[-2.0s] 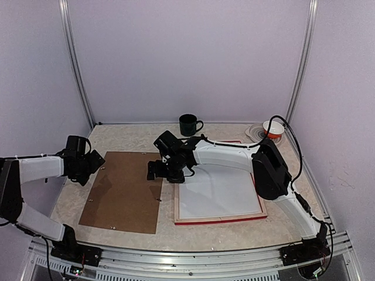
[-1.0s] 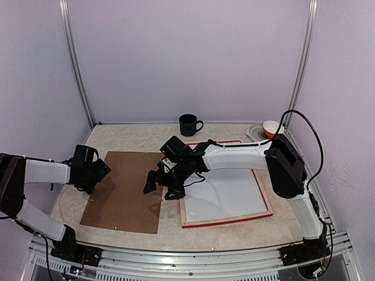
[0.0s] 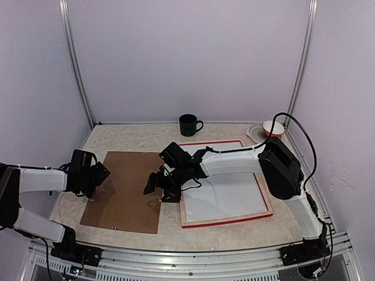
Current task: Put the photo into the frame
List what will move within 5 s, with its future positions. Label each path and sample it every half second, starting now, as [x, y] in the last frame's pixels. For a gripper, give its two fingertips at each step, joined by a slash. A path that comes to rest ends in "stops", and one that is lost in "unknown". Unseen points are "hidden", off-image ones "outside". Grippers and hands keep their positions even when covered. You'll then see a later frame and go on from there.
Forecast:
robot's left gripper: [95, 188]/[108, 172] [96, 187]/[109, 172] [88, 176]/[101, 159] [87, 172]/[99, 156] [89, 177]/[103, 162] [92, 176]/[106, 161] [94, 175]/[107, 161] [94, 175]/[108, 161] [99, 174]/[113, 160] stops
robot's right gripper: [144, 193]/[161, 201] [151, 193]/[166, 203] [151, 175]/[168, 182] [156, 160]/[171, 168] [154, 159]/[168, 166] [153, 159]/[166, 167] [156, 158]/[167, 168] [156, 156]/[168, 165] [155, 157]/[168, 166] [161, 160]/[176, 168] [156, 163]/[172, 170]

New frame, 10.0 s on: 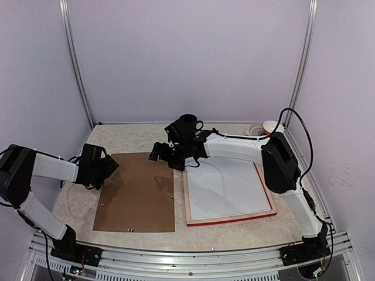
brown backing board: [139, 187] [140, 187] [141, 187] [141, 187] [142, 186] [147, 185] [165, 184] [175, 183] stops
robot's left gripper: [103, 180]/[116, 164] [104, 181]/[117, 165] [105, 181]/[117, 166] [105, 181]/[118, 166] [106, 183]/[119, 168] [109, 184]/[124, 169] [129, 180]/[144, 166] [139, 180]/[153, 166] [135, 183]/[150, 169] [133, 183]/[147, 169] [135, 181]/[149, 167]
robot's right gripper: [150, 157]/[169, 165] [156, 171]/[176, 177] [154, 171]/[174, 178] [156, 168]/[174, 177] [157, 167]/[174, 177] [160, 158]/[177, 168] [183, 158]/[199, 169] [194, 155]/[211, 165] [195, 137]/[214, 142] [194, 153]/[212, 156] [191, 152]/[209, 155]

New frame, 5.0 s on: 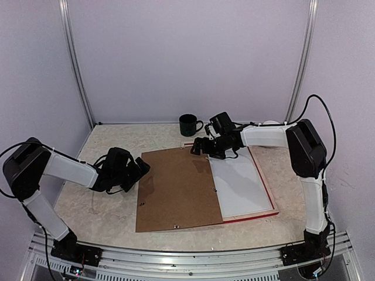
robot's right gripper: [191, 152]/[209, 155] [190, 153]/[208, 156] [189, 152]/[207, 155] [188, 149]/[207, 152] [188, 151]/[206, 155] [188, 154]/[206, 157] [193, 157]/[211, 160] [190, 177]/[209, 176] [194, 186]/[213, 184] [196, 188]/[214, 187] [195, 189]/[214, 188]

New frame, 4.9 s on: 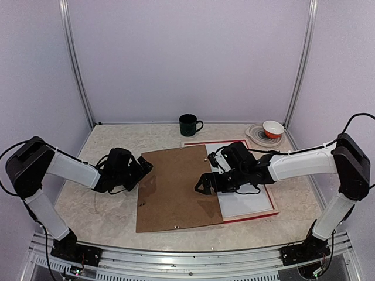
robot's right gripper: [195, 189]/[214, 188] [195, 189]/[213, 188] [195, 190]/[213, 189] [194, 189]/[213, 189] [196, 184]/[215, 184] [197, 186]/[215, 186] [197, 187]/[215, 188] [234, 159]/[252, 165] [251, 164]/[269, 171] [244, 166]/[260, 173] [239, 165]/[255, 172]

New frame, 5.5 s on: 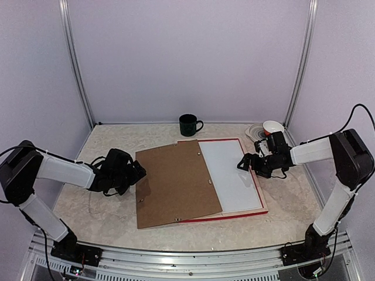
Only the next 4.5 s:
brown backing board: [173, 179] [173, 179] [171, 177] [172, 177] [180, 173] stops
robot's left gripper: [129, 184]/[145, 171] [129, 176]/[145, 163] [134, 171]/[149, 159] [135, 170]/[150, 159] [138, 170]/[153, 158] [139, 167]/[154, 154] [131, 166]/[146, 152] [134, 174]/[147, 161] [136, 175]/[148, 164] [140, 175]/[150, 164]
robot's right gripper: [238, 166]/[253, 172] [237, 159]/[252, 166] [233, 156]/[247, 163] [233, 155]/[247, 162] [232, 155]/[246, 162] [231, 157]/[245, 163] [232, 146]/[246, 151] [222, 166]/[235, 170] [221, 173]/[230, 175] [221, 178]/[226, 181]

